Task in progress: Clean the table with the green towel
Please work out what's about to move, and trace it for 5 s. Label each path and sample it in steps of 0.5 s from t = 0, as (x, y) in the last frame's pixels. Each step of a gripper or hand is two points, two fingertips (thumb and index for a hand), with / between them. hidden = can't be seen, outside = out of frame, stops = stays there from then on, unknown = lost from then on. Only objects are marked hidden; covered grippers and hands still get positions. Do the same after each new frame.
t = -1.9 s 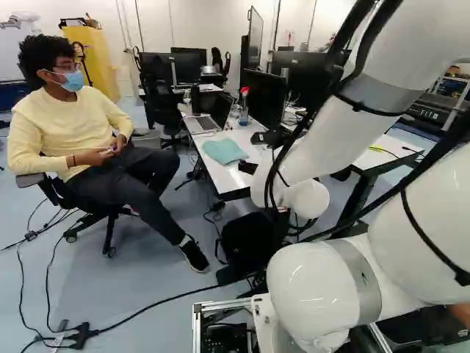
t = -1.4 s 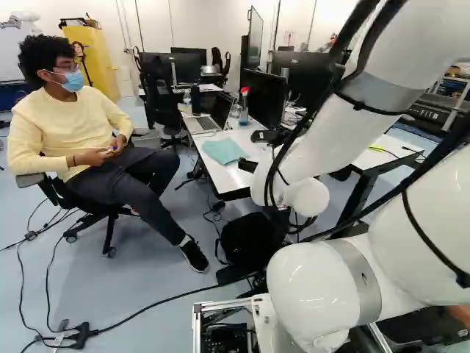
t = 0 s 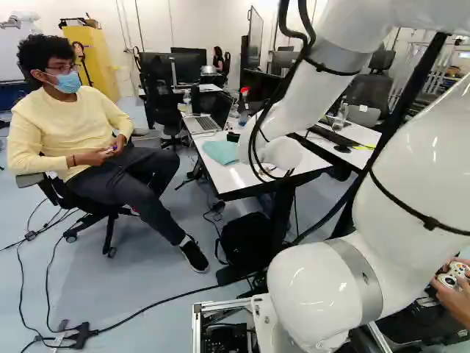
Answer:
white game controller: (455, 274) (455, 274) (455, 274) (455, 274) (455, 274) (455, 274) (455, 274) (456, 274) (456, 273) (457, 272) (459, 265)
operator's left hand: (459, 279)/(432, 279) (459, 279)/(432, 277) (459, 278)/(431, 277) (458, 278)/(431, 277) (460, 278)/(431, 277) (462, 278)/(432, 276) (463, 278)/(431, 276) (460, 277)/(432, 274) (457, 277)/(433, 272) (456, 276)/(433, 269) (466, 271)/(430, 260)
operator's right hand: (466, 273)/(444, 265) (466, 273)/(443, 265) (466, 273)/(442, 265) (466, 273)/(441, 265) (466, 273)/(441, 265) (466, 273)/(441, 265) (466, 273)/(441, 265) (465, 270)/(441, 264) (464, 266)/(439, 262) (464, 261)/(439, 257) (468, 254)/(440, 243)
robot's right gripper: (231, 134)/(260, 133) (224, 136)/(252, 134) (218, 138)/(245, 135) (213, 137)/(239, 135) (208, 136)/(233, 134) (208, 141)/(232, 138) (208, 146)/(233, 143) (209, 150)/(233, 147) (210, 154)/(234, 151) (211, 159)/(235, 155) (211, 161)/(236, 157)

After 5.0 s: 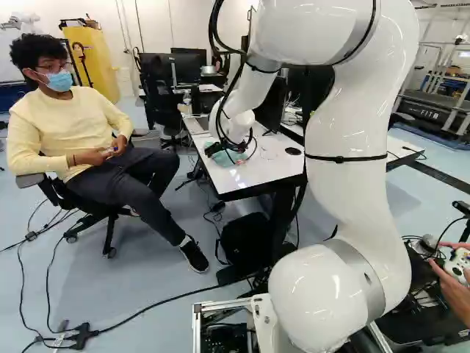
white game controller: (459, 265) hidden (469, 246) (451, 261) (442, 271) (445, 273) (449, 274) (449, 274) (449, 274) (445, 271) (428, 252)
marker with blue cap: (108, 150) (107, 151) (96, 155) (75, 161) (67, 168) (70, 174) (72, 180) (71, 181) (63, 177) (59, 169) (73, 166)
operator's left hand: (466, 271)/(430, 260) (443, 278)/(421, 270) (441, 290)/(417, 269) (433, 278)/(413, 272) (428, 269)/(413, 275) (436, 271)/(415, 273) (444, 273)/(417, 270) (446, 274)/(418, 269) (439, 273)/(416, 271) (421, 275)/(412, 276) (414, 267)/(407, 272)
operator's right hand: (468, 254)/(440, 243) (465, 226)/(453, 221) (468, 233)/(458, 216) (456, 250)/(437, 237) (450, 261)/(427, 252) (453, 265)/(430, 256) (455, 270)/(434, 260) (458, 270)/(434, 260) (461, 267)/(432, 258) (461, 270)/(439, 255) (444, 254)/(431, 238)
seated person's left hand: (106, 149)/(113, 153) (104, 149)/(111, 153) (92, 153)/(98, 158) (69, 158)/(76, 165) (71, 153)/(80, 161) (91, 141)/(101, 148) (111, 130)/(122, 135) (79, 150)/(87, 155) (41, 179)/(41, 187) (56, 164)/(59, 171) (69, 162)/(75, 168)
seated person's right hand: (114, 143)/(115, 152) (113, 144)/(114, 152) (104, 148)/(103, 156) (84, 156)/(80, 164) (75, 163)/(69, 171) (74, 168)/(70, 176) (74, 174)/(70, 181) (74, 175)/(70, 182) (70, 172)/(66, 179) (68, 165)/(62, 172) (82, 161)/(76, 170)
robot's right gripper: (211, 161)/(236, 157) (211, 161)/(236, 157) (211, 161)/(236, 157) (211, 161)/(236, 157) (211, 161)/(236, 157) (211, 161)/(236, 157) (211, 159)/(235, 156) (209, 145)/(233, 142) (208, 139)/(232, 137) stops

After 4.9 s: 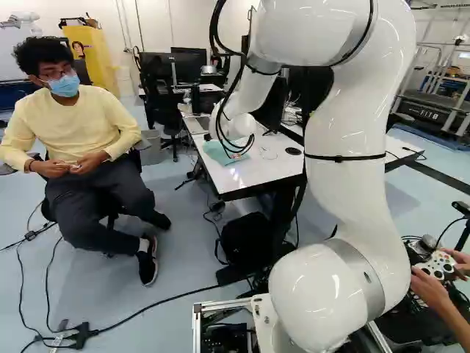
white game controller: (437, 265) (394, 196) hidden (305, 158) stops
marker with blue cap: (70, 166) (86, 165) (84, 166) (78, 166) (79, 165) (80, 164) (86, 161) hidden (102, 158) (105, 158) (110, 158)
operator's left hand: (414, 268)/(408, 273) (412, 266)/(404, 271) (411, 267)/(403, 271) (411, 271)/(402, 274) (421, 273)/(410, 275) (431, 276)/(418, 277) (439, 281)/(426, 281) (448, 280)/(439, 281) (458, 283)/(450, 281) (458, 283)/(449, 283) (456, 284)/(446, 285)
operator's right hand: (455, 266)/(439, 250) (399, 206)/(400, 192) outside outside outside (450, 296)/(441, 281) (455, 297)/(446, 285) outside (461, 286)/(446, 274) (463, 285)/(451, 274) (459, 284)/(454, 274)
seated person's left hand: (65, 162)/(70, 168) (87, 162)/(91, 168) (81, 164)/(85, 169) (77, 163)/(81, 168) (77, 162)/(82, 167) (77, 161)/(82, 166) (84, 159)/(88, 163) outside (101, 157)/(105, 161) (105, 157)/(108, 162) (111, 157)/(114, 162)
seated person's right hand: (79, 161)/(73, 170) (93, 160)/(89, 170) (91, 163)/(87, 171) (86, 163)/(81, 171) (124, 144)/(124, 144) (162, 125)/(167, 117) (150, 144)/(155, 143) (133, 158)/(138, 165) (147, 143)/(155, 145) outside outside
standing person's right hand: outside outside outside outside outside (57, 211)/(53, 220) (80, 216)/(76, 226) (97, 245)/(90, 257) (145, 185)/(145, 191) (185, 128)/(191, 129) (193, 123)/(201, 122)

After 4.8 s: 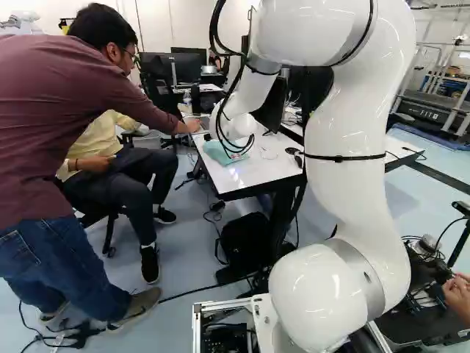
marker with blue cap: (109, 158) (112, 157) (120, 153) (136, 146) (148, 151) stops
operator's left hand: (455, 281)/(445, 283) (456, 287)/(447, 287) (456, 290)/(446, 288) (457, 294)/(447, 291) (453, 295)/(444, 292) (454, 294)/(445, 290) (455, 293)/(445, 290) stops
operator's right hand: (466, 284)/(455, 274) (449, 284)/(452, 274) (445, 283)/(451, 276) (444, 281)/(445, 272) (441, 288)/(437, 281) (438, 285)/(439, 278) (436, 285)/(440, 279) (445, 282)/(444, 274) (449, 288)/(438, 282) (457, 291)/(448, 284) (465, 294)/(457, 286)
seated person's left hand: (109, 157)/(112, 163) (114, 156)/(116, 160) (123, 151)/(126, 155) (138, 144)/(142, 148) (146, 151)/(152, 153) stops

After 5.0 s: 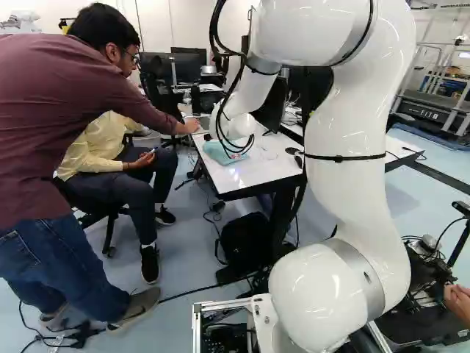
operator's left hand: (455, 290)/(446, 286) (461, 287)/(453, 285) (463, 287)/(456, 284) (463, 287)/(455, 284) (463, 285)/(455, 282) (466, 282)/(455, 265) (466, 282)/(455, 269) (460, 277)/(451, 279) (464, 266)/(452, 268) (460, 271)/(454, 271) (452, 288)/(443, 284)
operator's right hand: (465, 294)/(457, 286) (467, 289)/(460, 282) (468, 286)/(460, 280) (467, 286)/(459, 280) (468, 285)/(460, 278) outside outside (469, 288)/(462, 281) outside (457, 289)/(446, 293) (462, 293)/(451, 287)
standing person's right hand: (192, 123)/(200, 122) (192, 123)/(200, 122) (192, 123)/(200, 122) (192, 123)/(200, 122) (192, 123)/(200, 122) (192, 123)/(200, 122) (192, 123)/(200, 122) (192, 123)/(200, 122) (192, 123)/(200, 122) (191, 123)/(198, 122) (198, 65)/(206, 65)

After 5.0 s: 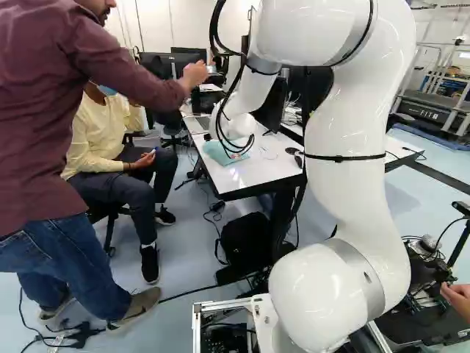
white game controller: (305, 158) (305, 158) (305, 158) (296, 150) (228, 80) (129, 95) (51, 111) (33, 114) stops
marker with blue cap: (151, 152) (150, 152) (149, 152) (151, 149) (177, 125) (189, 122) (191, 124) (187, 121) (176, 122) (157, 132) (114, 161)
operator's right hand: (462, 293)/(451, 287) (459, 291)/(449, 286) (455, 289)/(446, 285) (450, 289)/(438, 286) (440, 285)/(437, 276) (441, 285)/(437, 277) (442, 288)/(436, 281) (442, 288)/(438, 282) stops
seated person's left hand: (149, 152)/(155, 154) (148, 152)/(154, 154) (148, 152)/(153, 154) (149, 149)/(156, 151) (180, 127)/(188, 125) (193, 125)/(201, 124) (194, 127)/(202, 126) (190, 125)/(198, 123) (180, 124)/(188, 123) (161, 131)/(168, 132) (117, 163)/(123, 167)
seated person's right hand: outside outside outside outside (131, 90)/(131, 82) (133, 87)/(134, 78) (133, 85)/(134, 76) (132, 84)/(132, 76) (131, 83)/(130, 75) (128, 82)/(126, 75) (123, 82)/(120, 75)
standing person's right hand: (198, 65)/(206, 65) (244, 107)/(255, 107) (289, 150)/(304, 149) (284, 149)/(299, 152) (216, 72)/(227, 83) (140, 81)/(148, 93) (66, 99)/(82, 114) (38, 102)/(61, 117) (32, 104)/(57, 117) stops
robot's right gripper: (208, 139)/(232, 137) (208, 139)/(232, 137) (208, 139)/(232, 137) (208, 139)/(232, 137) (208, 139)/(232, 137) (208, 139)/(232, 137) (208, 139)/(232, 137) (208, 140)/(232, 138) (210, 153)/(235, 151) (211, 166)/(238, 166) (212, 161)/(238, 162)

